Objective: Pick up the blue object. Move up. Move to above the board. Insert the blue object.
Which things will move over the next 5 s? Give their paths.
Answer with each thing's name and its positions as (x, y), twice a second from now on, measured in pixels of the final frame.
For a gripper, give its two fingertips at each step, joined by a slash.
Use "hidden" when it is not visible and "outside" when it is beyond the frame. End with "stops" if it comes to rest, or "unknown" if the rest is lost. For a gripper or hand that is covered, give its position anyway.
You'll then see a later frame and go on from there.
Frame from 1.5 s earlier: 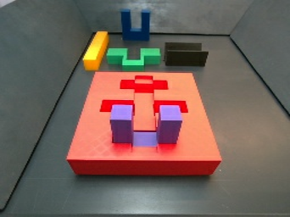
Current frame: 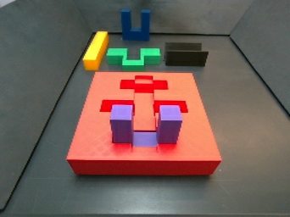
gripper: outside outside (176, 3)/(152, 3) (171, 1)/(147, 0) (164, 3)/(140, 2) (162, 7)/(139, 6) (158, 14)/(135, 13) (157, 15)/(134, 13) (156, 18)/(133, 16) (149, 17)/(139, 16) (151, 16)/(141, 15)

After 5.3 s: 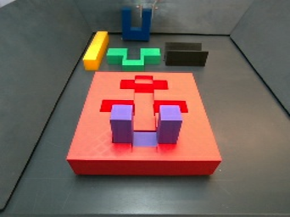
blue U-shaped block: (136, 25) (137, 19) (137, 11) (136, 0) hidden hidden (113, 0) (125, 4) (141, 16) (154, 32) (165, 49)
gripper: (152, 16)/(141, 15) (152, 17)/(142, 17) (153, 2)/(142, 2) outside outside outside outside outside outside (189, 28)/(168, 27) (196, 37)/(176, 37)

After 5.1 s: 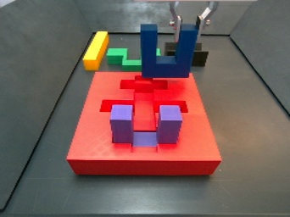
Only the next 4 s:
blue U-shaped block: (168, 53) (166, 55) (149, 58) (145, 61) (144, 64) (141, 65) (142, 66) (144, 73) (145, 81)
gripper: (196, 38)/(176, 38) (194, 42)/(174, 42) (178, 45)/(158, 44) (173, 49)/(153, 48) (172, 51)/(153, 51) (169, 54)/(150, 54) (172, 54)/(153, 53) (174, 62)/(155, 62) (172, 73)/(154, 73)

